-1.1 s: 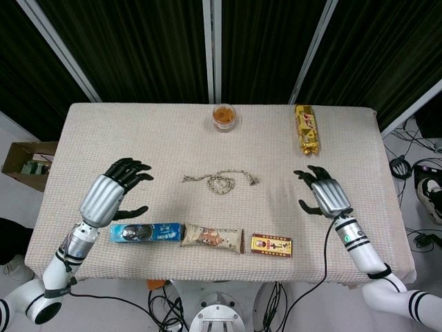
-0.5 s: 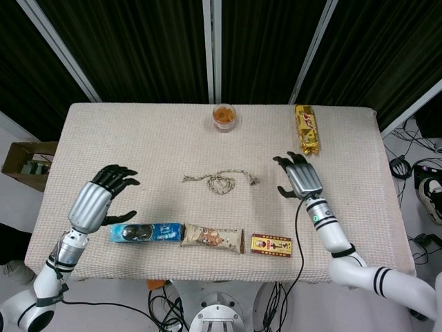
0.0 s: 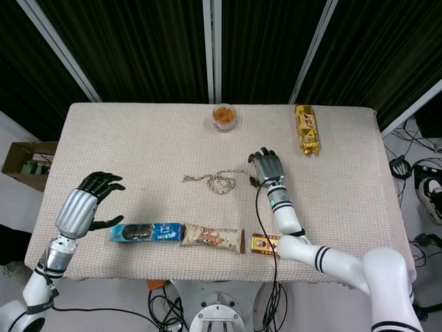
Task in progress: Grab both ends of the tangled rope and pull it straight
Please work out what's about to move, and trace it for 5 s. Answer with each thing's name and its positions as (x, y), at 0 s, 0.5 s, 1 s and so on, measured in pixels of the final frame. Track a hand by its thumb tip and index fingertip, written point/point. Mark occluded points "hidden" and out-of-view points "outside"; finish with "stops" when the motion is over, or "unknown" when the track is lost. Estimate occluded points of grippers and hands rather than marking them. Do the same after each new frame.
beige braided rope: (221, 181) (221, 181) (221, 181) (222, 180) (223, 179) (225, 178) (225, 178) (226, 178) (226, 178) (223, 176) (217, 172)
left robot hand: (123, 217)/(125, 188) (123, 220)/(125, 191) (123, 220)/(125, 191) (127, 218)/(130, 190) (147, 207)/(150, 183) (186, 184)/(190, 168) (199, 184)/(200, 174) (198, 180)/(199, 175) (198, 180)/(199, 175) (188, 176)/(189, 171) (156, 172)/(157, 167)
right robot hand: (251, 178)/(249, 161) (247, 176)/(246, 168) (246, 174)/(246, 168) (251, 170)/(250, 164) (261, 165)/(260, 160) (272, 163)/(271, 158) (274, 163)/(273, 158) (275, 163)/(274, 158) (275, 163)/(274, 158) (279, 161)/(279, 157) (295, 161)/(296, 156)

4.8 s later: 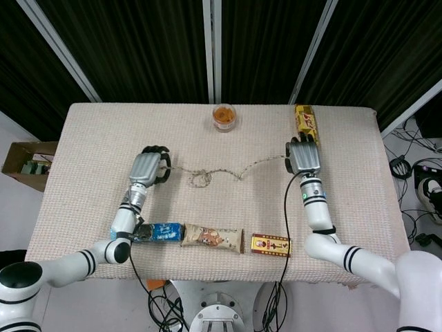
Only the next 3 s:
left robot hand: (168, 170)/(169, 165) (131, 175)/(131, 170) (106, 179)/(105, 175) (102, 181)/(101, 177) (101, 183)/(100, 171) (81, 184)/(75, 158) (52, 183)/(41, 154)
right robot hand: (287, 159)/(287, 154) (310, 164)/(312, 159) (327, 168)/(329, 164) (329, 173)/(330, 168) (329, 177)/(331, 160) (355, 183)/(361, 146) (387, 188)/(399, 147)

